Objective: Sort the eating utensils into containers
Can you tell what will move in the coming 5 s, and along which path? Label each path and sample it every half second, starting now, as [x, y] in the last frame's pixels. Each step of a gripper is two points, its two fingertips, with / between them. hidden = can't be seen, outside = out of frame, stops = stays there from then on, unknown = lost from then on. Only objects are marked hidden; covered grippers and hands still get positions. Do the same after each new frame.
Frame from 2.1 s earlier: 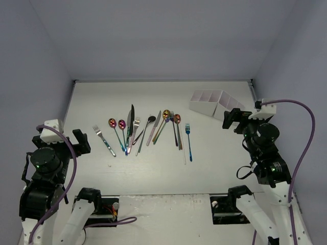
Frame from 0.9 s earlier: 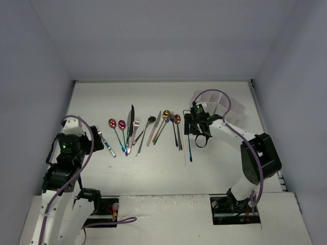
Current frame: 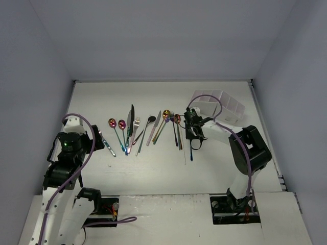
blue metallic fork: [191, 141] [195, 123] [239, 85] [235, 87] [229, 93] [231, 94] stops
robot's right gripper: [188, 137]/[191, 137] [195, 117]/[196, 117] [243, 79]/[244, 80] [236, 79]/[238, 79] [227, 88]/[229, 89] [216, 86]/[224, 87] [184, 105]/[194, 105] [173, 128]/[178, 127] [170, 125]/[175, 125] [172, 125]/[179, 124] [171, 123]/[176, 122]

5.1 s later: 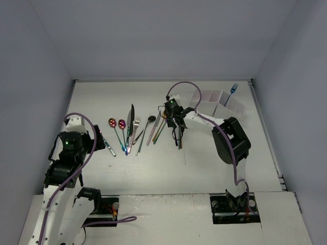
dark purple fork: [174, 128] [174, 128] [178, 121] [198, 103] [233, 82] [232, 86] [229, 92] hidden [229, 93] stops
copper spoon: [178, 130] [180, 130] [182, 129] [186, 128] stops
teal chopstick: [179, 135] [179, 135] [182, 134] [186, 133] stops
robot's right gripper: [171, 124]/[176, 123] [171, 125]/[174, 124] [179, 121]/[180, 121] [187, 92]/[189, 92] [239, 76]/[240, 76] [236, 80]/[237, 80] [229, 91]/[232, 92] [210, 86]/[218, 87] [174, 111]/[184, 111] [165, 122]/[174, 123] [165, 123]/[172, 124]

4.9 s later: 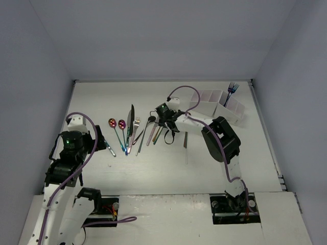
iridescent green-purple fork: [163, 128] [166, 131] [175, 129] [177, 129] [180, 131] [177, 129] [188, 112] [221, 91] [232, 84] hidden hidden
robot's left gripper: [82, 141]/[103, 137] [82, 141]/[103, 137] [82, 141]/[103, 137] [82, 141]/[103, 137] [82, 141]/[103, 137] [82, 141]/[103, 137] [82, 141]/[103, 137] [82, 141]/[103, 137] [82, 141]/[103, 137] [84, 140]/[104, 136] [108, 129]/[127, 130]
robot's right gripper: [164, 123]/[172, 124] [169, 125]/[174, 125] [178, 124]/[181, 124] [178, 124]/[181, 124] [180, 125]/[182, 126] [176, 124]/[177, 124] [187, 93]/[189, 93] [241, 69]/[243, 70] [236, 78]/[237, 78] [226, 86]/[231, 88] [216, 79]/[225, 82]

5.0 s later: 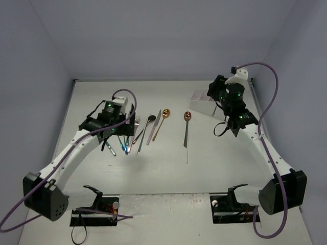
silver fork with pink handle: [133, 134] [133, 134] [134, 134] [136, 127] [141, 110] [150, 106] [159, 107] [174, 100] [229, 81] [226, 84] hidden
robot's left gripper: [114, 130]/[132, 131] [126, 140]/[134, 141] [128, 146]/[133, 147] [130, 146]/[132, 146] [136, 126]/[138, 127] [144, 124]/[146, 125] [150, 125]/[152, 125] [138, 122]/[155, 126] [95, 129]/[114, 124] [96, 139]/[114, 133] [97, 141]/[115, 135]
robot's right gripper: [211, 85]/[221, 87] [201, 115]/[210, 117] [200, 117]/[209, 119] [200, 118]/[209, 120] [178, 109]/[188, 107] [151, 110]/[161, 106] [150, 110]/[152, 109] [169, 100]/[171, 100] [227, 76]/[229, 77] [223, 85]/[225, 85] [219, 94]/[227, 96]

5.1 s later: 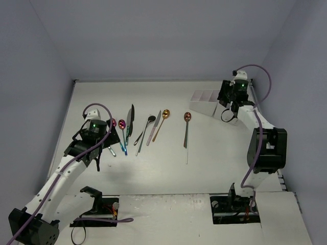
silver fork with green marbled handle: [104, 140] [104, 140] [104, 140] [104, 140] [107, 136] [123, 121] [132, 120] [150, 113] [209, 85] [235, 82] [229, 91]
robot's left gripper: [97, 142]/[115, 136] [94, 151]/[109, 142] [97, 151]/[107, 143] [103, 146]/[108, 143] [106, 140]/[108, 139] [121, 127]/[124, 126] [136, 126]/[138, 127] [133, 123]/[142, 125] [99, 123]/[116, 120] [91, 130]/[108, 126] [90, 130]/[108, 126]
robot's right gripper: [220, 93]/[229, 95] [229, 84]/[241, 88] [212, 101]/[223, 103] [208, 103]/[219, 104] [189, 108]/[200, 107] [143, 121]/[152, 115] [132, 117]/[140, 112] [136, 113]/[138, 112] [211, 77]/[212, 78] [234, 76]/[236, 77] [226, 86]/[232, 88]

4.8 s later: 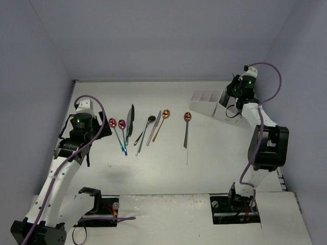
copper spoon: [186, 128] [186, 128] [186, 128] [186, 128] [186, 128] [186, 128] [186, 128] [186, 128] [186, 128] [184, 125] [194, 95]
robot's right gripper: [228, 86]/[230, 87] [226, 84]/[234, 87] [195, 108]/[206, 108] [180, 124]/[188, 124] [181, 125]/[186, 125] [181, 126]/[186, 127] [182, 126]/[187, 126] [184, 127]/[189, 127] [185, 128]/[190, 129] [186, 123]/[187, 123] [184, 100]/[185, 100]

